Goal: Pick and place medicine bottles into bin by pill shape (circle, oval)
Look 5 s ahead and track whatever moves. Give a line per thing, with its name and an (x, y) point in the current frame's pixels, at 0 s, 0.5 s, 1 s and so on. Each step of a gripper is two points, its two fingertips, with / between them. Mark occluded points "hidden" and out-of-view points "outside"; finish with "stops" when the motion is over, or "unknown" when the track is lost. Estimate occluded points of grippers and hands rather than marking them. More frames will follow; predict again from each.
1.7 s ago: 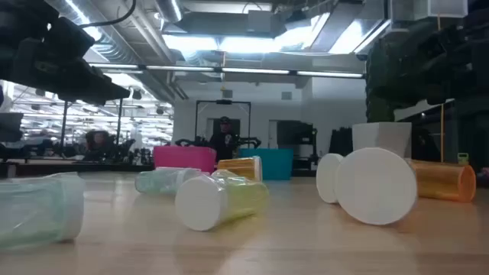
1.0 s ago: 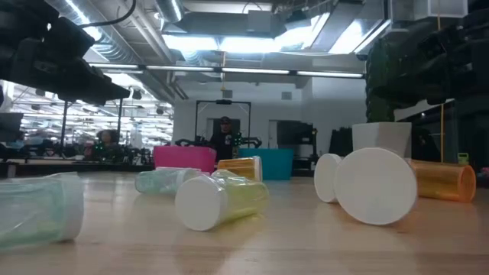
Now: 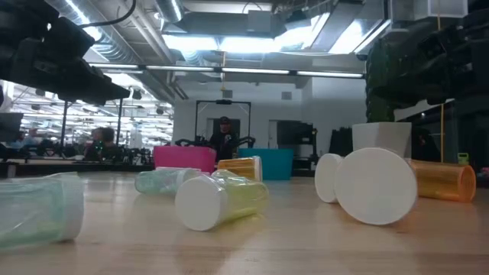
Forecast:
robot's left gripper: (128, 95)/(128, 95) (128, 95)/(128, 95) (135, 63)/(135, 63) (140, 65)/(140, 65) (141, 68)/(141, 68) (142, 69)/(142, 69) (147, 23)/(147, 23) (154, 42)/(154, 42) (113, 62)/(113, 62) (15, 3)/(15, 3) outside
robot's right gripper: (391, 88)/(377, 96) (388, 70)/(376, 86) (390, 85)/(378, 102) (388, 99)/(378, 116) (386, 99)/(375, 114) (380, 96)/(371, 108) (376, 97)/(370, 109) (376, 96)/(370, 108) (376, 95)/(370, 109) (376, 97)/(371, 112) (379, 108)/(375, 123)

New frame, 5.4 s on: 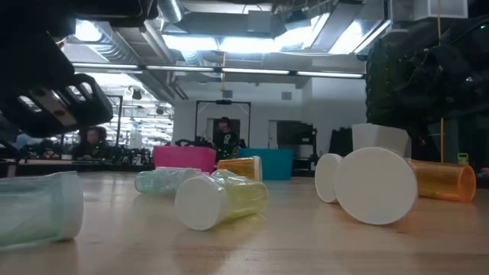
pale green medicine bottle: (27, 211) (11, 211) (107, 196) (171, 184) (195, 180) (209, 179) (212, 179) hidden (211, 178) (198, 177) (190, 176)
blue-green medicine bottle: (169, 182) (169, 182) (169, 182) (183, 179) (196, 176) (206, 175) (208, 175) hidden (208, 175) stops
yellow medicine bottle: (222, 201) (222, 201) (222, 201) (222, 201) (222, 201) (222, 201) (222, 201) (248, 194) (271, 188) (276, 187) (277, 187)
orange medicine bottle with white cap: (240, 170) (240, 170) (240, 170) (240, 170) (243, 170) (247, 170) (248, 170) (248, 170) (249, 170) (254, 170) (258, 170)
robot's left gripper: outside outside (80, 226)/(80, 226) (164, 208)/(164, 208) (198, 175)/(198, 175) (219, 123)/(219, 123) (264, 98)/(264, 98) (250, 212)/(250, 212) (253, 196)/(253, 196) (247, 150)/(247, 150) (182, 43)/(182, 43)

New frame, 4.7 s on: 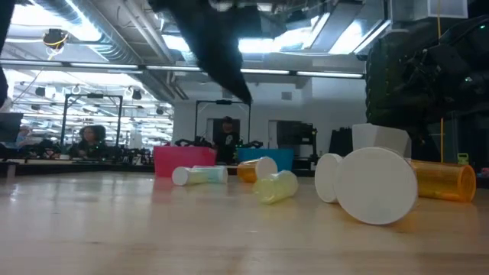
pale green medicine bottle: (190, 176) (190, 176) (190, 176) (190, 176) (190, 176) (190, 176) (190, 176) (190, 176) (199, 176) (206, 176) (207, 176)
robot's left gripper: (249, 101)/(249, 101) (164, 27)/(164, 27) (142, 79)/(142, 79) (144, 70)/(144, 70) (162, 101)/(162, 101) (164, 139)/(164, 138) (183, 160)/(183, 157) (193, 153)/(196, 148) (200, 165)/(204, 162) (213, 153)/(221, 150) (198, 157)/(208, 154)
robot's right gripper: (379, 111)/(375, 126) (379, 111)/(375, 126) (391, 89)/(379, 110) (436, 50)/(406, 83) (341, 86)/(333, 100) (278, 125)/(277, 134) (273, 132)/(273, 139) (273, 132)/(273, 139) (273, 132)/(273, 139) (281, 138)/(280, 144) (282, 135)/(281, 141)

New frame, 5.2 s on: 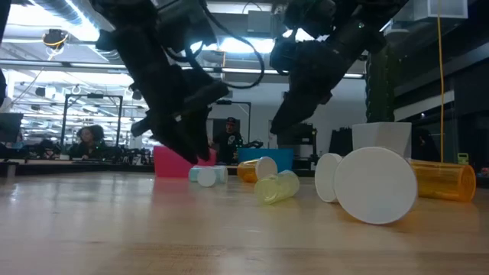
pale green medicine bottle: (206, 176) (195, 176) (183, 176) (163, 162) (171, 127) (177, 135) (190, 137) hidden hidden hidden hidden
robot's left gripper: (197, 162)/(208, 160) (205, 173)/(216, 171) (178, 185)/(188, 185) (163, 172)/(171, 173) (180, 115)/(188, 115) (179, 143)/(186, 143) (189, 146)/(194, 146) (196, 140)/(201, 141) (184, 141)/(193, 142) (135, 104)/(141, 105) (126, 89)/(131, 84)
robot's right gripper: (275, 131)/(275, 138) (279, 140)/(277, 145) (281, 141)/(278, 145) (280, 140)/(277, 144) (279, 139)/(277, 144) (281, 141)/(279, 146) (282, 141)/(280, 146) (285, 143)/(282, 148) (290, 147)/(287, 151) (309, 101)/(303, 112) (336, 61)/(323, 76)

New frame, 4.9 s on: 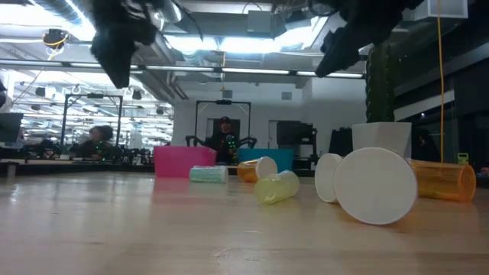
orange medicine bottle: (436, 180) (436, 180) (436, 180) (436, 180) (436, 180) (436, 180) (436, 180) (436, 180) (427, 175) (378, 149) (305, 121)
robot's left gripper: (120, 88)/(125, 87) (147, 72)/(146, 60) (141, 91)/(139, 81) (141, 105)/(139, 97) (137, 107)/(130, 96) (137, 110)/(132, 100) stops
robot's right gripper: (334, 62)/(321, 79) (334, 64)/(322, 76) (336, 67)/(324, 79) (330, 70)/(322, 80) (361, 93)/(356, 104) (425, 105)/(423, 115) (420, 101)/(420, 114) (430, 154)/(438, 156) (433, 209)/(442, 195) (390, 178)/(395, 173) (277, 123)/(285, 120)

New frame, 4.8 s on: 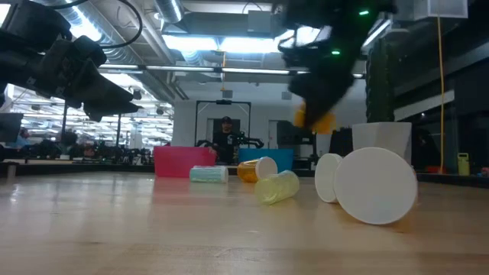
orange medicine bottle with white cap: (258, 170) (258, 170) (258, 170) (258, 170) (258, 170) (258, 170) (258, 170) (257, 170) (256, 170) (256, 168) (255, 156)
orange medicine bottle: (315, 119) (291, 123) (267, 128) hidden hidden hidden hidden hidden hidden hidden hidden
robot's left gripper: (137, 111)/(132, 100) (137, 111)/(132, 100) (137, 111)/(133, 100) (137, 111)/(133, 101) (132, 100)/(119, 86) (125, 122)/(111, 110) (154, 133)/(147, 126) (169, 138)/(169, 138) stops
robot's right gripper: (310, 134)/(318, 128) (267, 124)/(276, 125) (260, 133)/(271, 135) (258, 133)/(271, 135) (242, 95)/(245, 115) (264, 127)/(271, 134) (262, 134)/(272, 138) (256, 153)/(268, 152) (255, 174)/(267, 170) (258, 176)/(269, 172) (261, 160)/(269, 155)

